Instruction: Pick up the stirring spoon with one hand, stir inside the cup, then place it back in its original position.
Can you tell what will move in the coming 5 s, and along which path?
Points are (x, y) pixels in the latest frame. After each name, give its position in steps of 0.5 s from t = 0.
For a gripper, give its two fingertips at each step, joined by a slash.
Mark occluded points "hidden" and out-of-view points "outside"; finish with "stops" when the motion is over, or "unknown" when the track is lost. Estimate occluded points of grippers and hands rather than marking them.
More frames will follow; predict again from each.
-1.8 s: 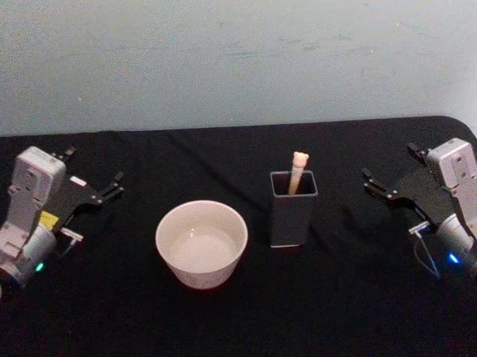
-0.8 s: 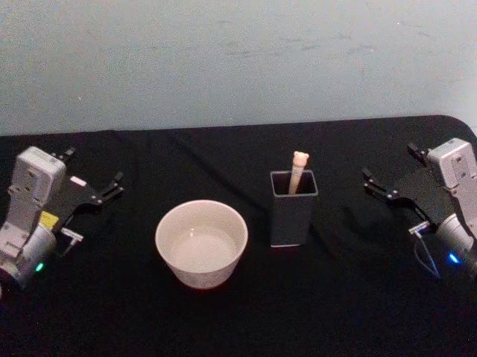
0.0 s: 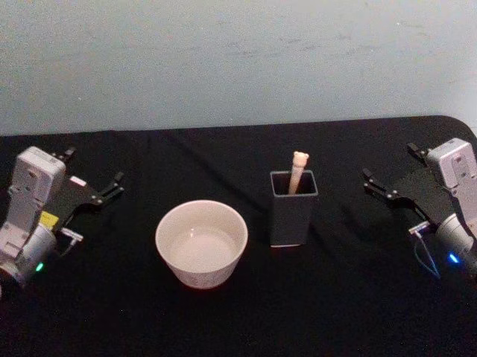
robot's right gripper: (369, 173)/(411, 149) (369, 173)/(411, 149) (369, 172)/(411, 149) (360, 173)/(402, 151) (331, 178)/(366, 152) (308, 179)/(336, 149) (289, 176)/(314, 146) (283, 179)/(306, 149) (282, 182)/(305, 151) (284, 179)/(303, 153) (290, 171)/(298, 160)

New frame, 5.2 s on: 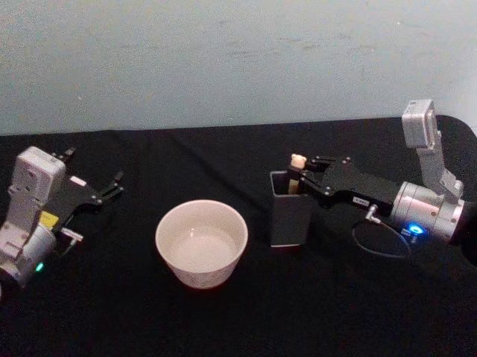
metal spoon with beige bear handle: (291, 193) (291, 190) (297, 159) (298, 135) (274, 138) (236, 156) (221, 177) (205, 193) (199, 201) (196, 210) (213, 215)
robot's right gripper: (292, 169)/(297, 162) (292, 166)/(297, 159) (301, 136)/(306, 128) (309, 97)/(315, 88) (277, 113)/(283, 104) (237, 129)/(244, 120) (217, 154)/(223, 145) (198, 173)/(204, 163) (192, 180)/(198, 171) (190, 189)/(196, 180) (209, 193)/(215, 184)

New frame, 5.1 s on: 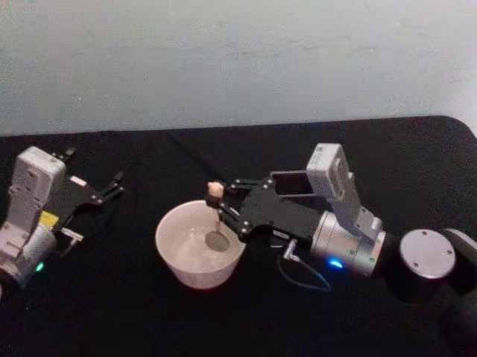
metal spoon with beige bear handle: (216, 216) (198, 234) (204, 230) (210, 226) (211, 225) (195, 227) (198, 212) (213, 209) (214, 216) (200, 215) (200, 211)
robot's right gripper: (210, 198)/(216, 188) (191, 214)/(196, 204) (187, 194)/(193, 185) (206, 188)/(212, 179) (207, 206)/(212, 197) (185, 210)/(191, 200) (191, 186)/(198, 178) (212, 184)/(219, 175) (207, 206)/(213, 197) (184, 207)/(190, 197) (193, 187)/(200, 178)

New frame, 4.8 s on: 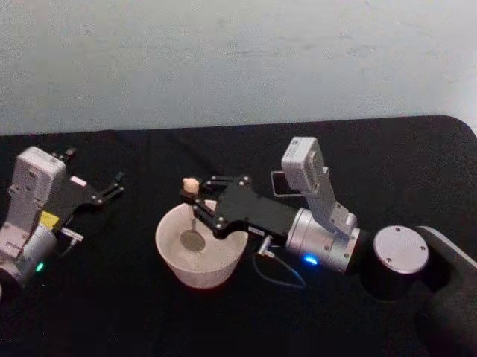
metal spoon with beige bear handle: (192, 215) (210, 209) (217, 220) (205, 232) (202, 219) (203, 207) (209, 204) (211, 205) (219, 181) (242, 152) (274, 126)
robot's right gripper: (186, 193)/(192, 184) (206, 186)/(213, 177) (214, 202)/(220, 193) (193, 216)/(198, 206) (179, 202)/(185, 192) (196, 186)/(202, 177) (204, 182)/(211, 174) (205, 182)/(212, 173) (215, 156)/(222, 148) (236, 120)/(244, 112) (278, 98)/(287, 90)

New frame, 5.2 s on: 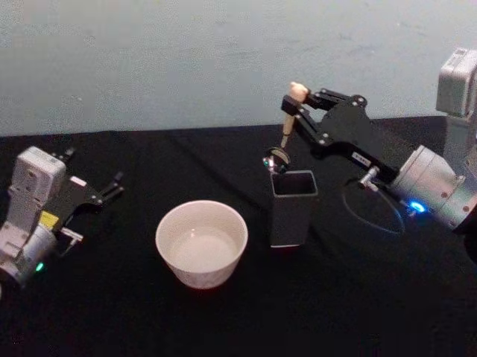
metal spoon with beige bear handle: (287, 128) (295, 143) (295, 159) (293, 175) (292, 185) (291, 193) (291, 192) (297, 191) (301, 191) stops
robot's right gripper: (290, 101)/(298, 93) (299, 115)/(307, 107) (296, 131)/(303, 124) (293, 149)/(300, 143) (290, 162)/(298, 156) (289, 169)/(296, 163) (288, 169)/(297, 162) (279, 174)/(304, 155) (275, 178)/(308, 152) (307, 124)/(347, 103) (344, 139)/(388, 126)

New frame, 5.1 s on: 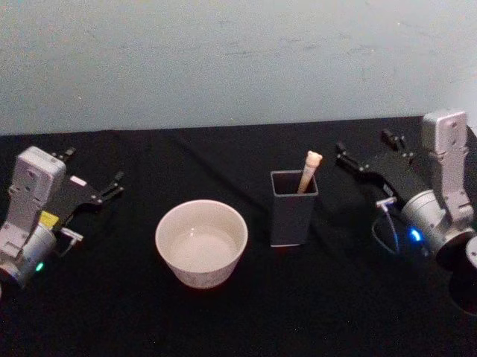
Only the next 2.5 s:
robot's right gripper: (341, 150)/(384, 137) (332, 170)/(373, 156) stops

